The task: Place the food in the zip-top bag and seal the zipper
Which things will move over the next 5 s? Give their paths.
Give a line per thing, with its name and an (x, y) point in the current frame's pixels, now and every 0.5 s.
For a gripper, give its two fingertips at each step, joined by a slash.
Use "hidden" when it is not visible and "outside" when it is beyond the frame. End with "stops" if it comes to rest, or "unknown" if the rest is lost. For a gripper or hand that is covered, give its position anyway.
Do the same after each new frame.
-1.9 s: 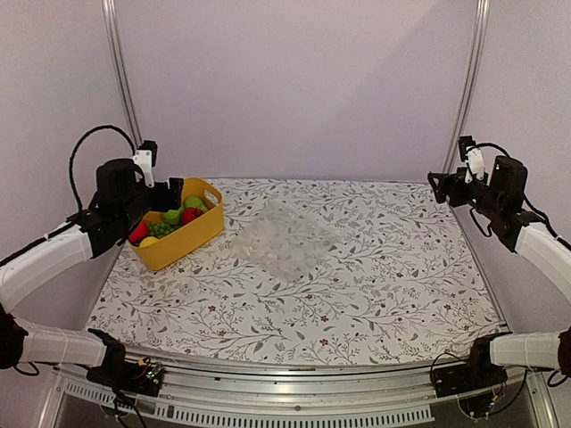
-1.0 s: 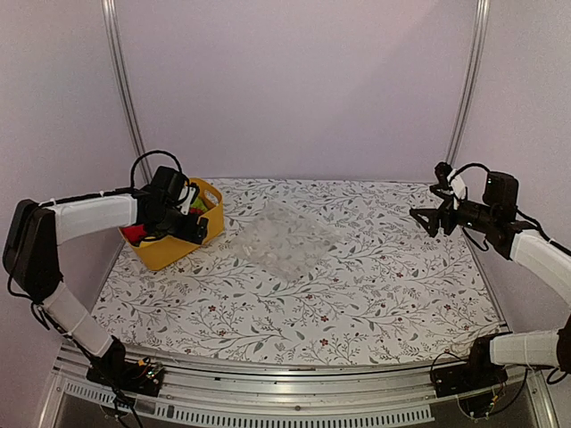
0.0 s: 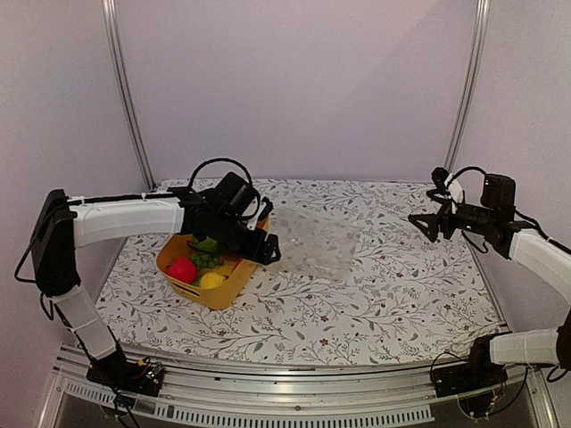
yellow plastic basket: (214, 254) (223, 255) (232, 256) (233, 255) (244, 247) (252, 243) stops
clear polka-dot zip-top bag: (314, 242) (319, 243) (325, 244) (325, 244) (327, 241) (339, 222) (358, 193) (371, 226) (373, 223) (349, 220) (353, 234)
pinkish-red apple: (182, 271) (192, 274) (202, 277) (206, 275) (221, 268) (231, 263) stops
yellow lemon: (212, 283) hidden hidden hidden hidden hidden (264, 271) stops
round green vegetable: (205, 243) hidden hidden hidden hidden hidden (239, 235) (239, 235) (239, 235) hidden hidden
orange-red carrot: (244, 257) (253, 257) (263, 258) (266, 256) (277, 249) (284, 244) stops
green cucumber: (197, 282) hidden hidden hidden hidden hidden (250, 270) hidden hidden (250, 270) hidden
robot's left gripper: (253, 253)/(280, 259) (272, 236)/(303, 243) (240, 279)/(261, 298) (249, 286)/(257, 293) (275, 272)/(275, 272) (277, 235)/(304, 242) (251, 212)/(281, 229) (295, 229)/(310, 243) (308, 232)/(309, 233) (314, 215)/(315, 215) (325, 230)/(336, 225)
robot's right gripper: (411, 217)/(428, 194) (411, 219)/(427, 196) (400, 227)/(408, 203) (348, 271)/(349, 246) (336, 278)/(339, 254) (367, 225)/(367, 225) (398, 173)/(398, 173) (400, 186)/(400, 185) (393, 181)/(393, 180) (405, 186)/(421, 178) (414, 183)/(426, 174)

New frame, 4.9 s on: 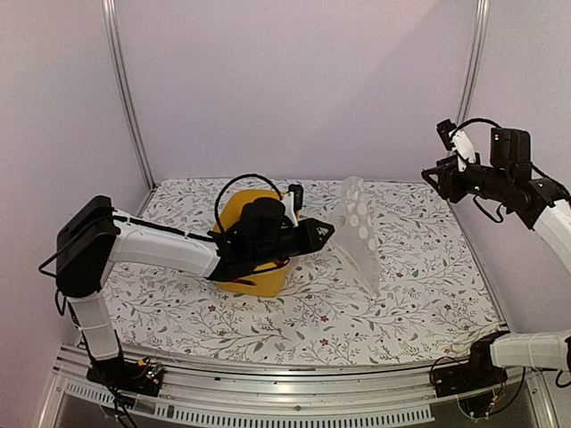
clear polka-dot zip-top bag: (356, 232) (335, 248) (332, 255) (332, 256) (332, 254) (353, 205) (348, 207) (348, 207) (350, 208) (355, 207) (373, 197)
robot's left gripper: (326, 230)/(332, 229) (263, 218)/(297, 215) (176, 216)/(211, 215) (167, 221)/(204, 229) (166, 220)/(203, 229) (213, 215)/(246, 217) (304, 205)/(336, 199) (323, 208)/(339, 201) (341, 206)/(341, 206) (341, 215)/(341, 215) (342, 221)/(361, 218)
robot's right gripper: (422, 175)/(435, 166) (362, 251)/(368, 238) (338, 290)/(342, 269) (344, 300)/(346, 282) (346, 285)/(346, 284) (368, 204)/(368, 203) (360, 201)/(360, 201) (359, 204)/(359, 204) (363, 200)/(371, 193) (376, 188)/(376, 188) (391, 179)/(391, 179)

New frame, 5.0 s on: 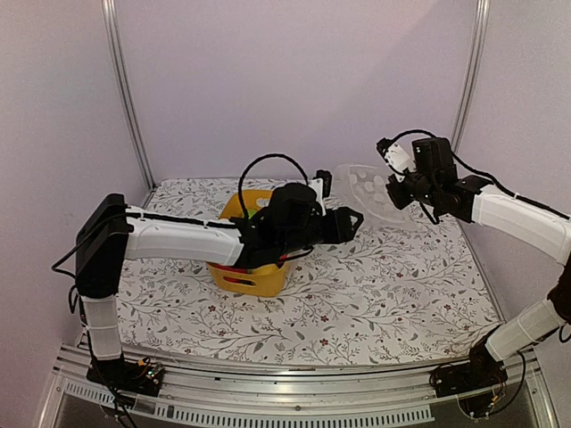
clear polka-dot zip-top bag: (375, 196) (390, 201) (400, 207) (394, 214) (390, 220) (390, 220) (390, 220) (390, 220) (390, 220) (389, 217) (382, 215)
pinkish-red apple: (232, 264) (232, 264) (232, 264) (232, 266) (233, 267) (232, 264) (233, 265) (233, 266) (235, 262) (249, 234) (298, 213)
robot's left gripper: (342, 220)/(362, 219) (268, 190)/(296, 194) (229, 228)/(256, 235) (231, 252)/(259, 262) (224, 257)/(251, 269) (225, 255)/(245, 265) (231, 222)/(255, 231) (220, 253)/(247, 266) (227, 260)/(247, 270) (228, 219)/(251, 226) (279, 199)/(300, 206)
robot's right gripper: (392, 179)/(392, 179) (446, 142)/(446, 141) (401, 207)/(401, 207) (393, 215)/(393, 215) (392, 215)/(392, 215) (392, 215)/(392, 215) (392, 215)/(392, 215) (392, 215)/(392, 215) (392, 215)/(392, 215) (395, 205)/(395, 205) (387, 207)/(387, 207)

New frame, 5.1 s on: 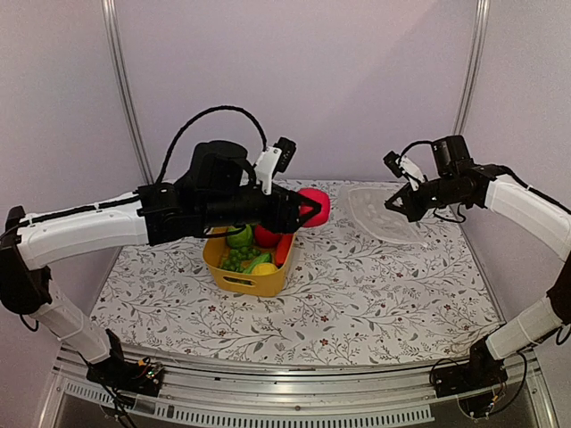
clear polka-dot zip-top bag: (380, 214) (381, 215) (382, 216) (391, 209) (403, 191) (407, 189) (394, 216) (385, 234) stops
pinkish-red apple: (311, 207) (333, 202) (355, 197) (371, 201) (398, 199) (412, 205) (404, 225) (399, 237) stops
robot's left gripper: (298, 199)/(318, 208) (354, 193)/(374, 200) (349, 189)/(372, 195) (341, 188)/(376, 200) (316, 174)/(355, 192) (265, 219)/(301, 235) (221, 224)/(254, 233) (239, 244)/(267, 253) (252, 262)/(274, 269) (251, 219)/(277, 226) (256, 219)/(284, 227)
robot's right gripper: (387, 205)/(387, 205) (380, 200)/(380, 200) (380, 203)/(380, 203) (381, 198)/(381, 198) (414, 158)/(414, 158) (400, 192)/(400, 192) (386, 210)/(386, 210) (385, 223)/(385, 223) stops

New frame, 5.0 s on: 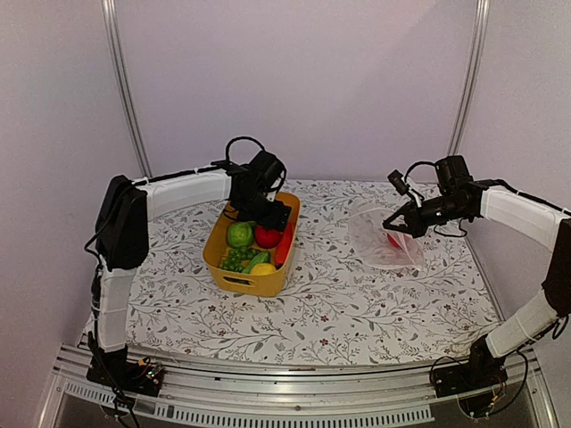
clear polka-dot zip-top bag: (385, 236) (385, 236) (385, 236) (385, 236) (388, 211) (380, 225) (381, 224) (383, 223) (384, 224) (391, 227) (393, 227)
pinkish-red apple: (398, 239) (398, 239) (398, 239) (398, 239) (391, 235) (367, 262) (368, 257) (370, 252) (367, 253) (389, 249) (393, 249)
red tomato with stem: (267, 234) (269, 236) (267, 229) (268, 209) (279, 216) (309, 228) (346, 211) (382, 194) (392, 196) (377, 240) (371, 246)
robot's left gripper: (256, 219)/(284, 227) (258, 228)/(282, 233) (259, 226)/(280, 230) (259, 198)/(281, 203) (267, 207)/(290, 217) (299, 214)/(321, 230) (345, 201)/(368, 224) (373, 181)/(400, 200) (381, 182)/(408, 200) (354, 174)/(396, 196) (338, 189)/(378, 203)
robot's right gripper: (385, 225)/(385, 225) (385, 225)/(385, 225) (385, 225)/(385, 225) (386, 225)/(386, 225) (397, 197)/(397, 197) (399, 200)/(399, 200) (389, 206)/(389, 206) (391, 191)/(391, 191) (393, 192)/(393, 192) (393, 194)/(393, 194) (389, 199)/(389, 199)

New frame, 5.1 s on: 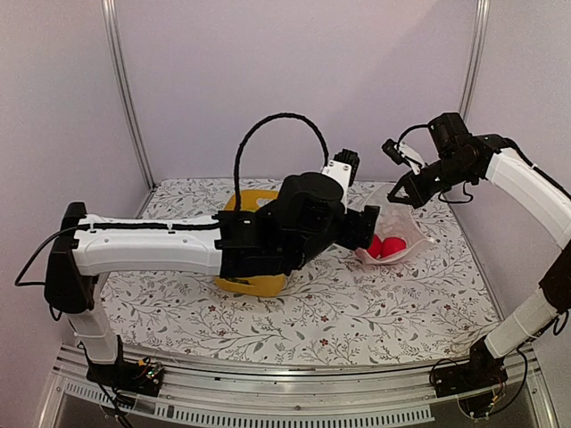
clear polka-dot zip-top bag: (393, 226) (391, 227) (389, 228) (387, 228) (395, 223) (402, 217) (398, 215) (391, 223) (391, 225) stops
pinkish-red apple: (393, 249) (393, 249) (392, 249) (392, 250) (403, 245) (415, 240) (417, 233) (408, 240) (407, 242) stops
red tomato with stem: (370, 246) (369, 246) (368, 247) (368, 248) (380, 246) (392, 243) (393, 231) (384, 236) (382, 238) stops
robot's left gripper: (339, 198)/(377, 210) (351, 229)/(358, 231) (357, 225)/(357, 225) (357, 224)/(357, 224) (358, 225)/(358, 225) (330, 193)/(360, 204) (250, 220)/(278, 228) (247, 252)/(272, 258) (239, 231)/(268, 236) (231, 229)/(261, 235) (232, 230)/(261, 236)
robot's right gripper: (389, 199)/(389, 199) (387, 201)/(388, 200) (388, 224)/(396, 216) (402, 223)/(411, 213) (413, 205)/(413, 205) (429, 185)/(429, 185) (420, 193)/(420, 193) (414, 211)/(414, 211) stops

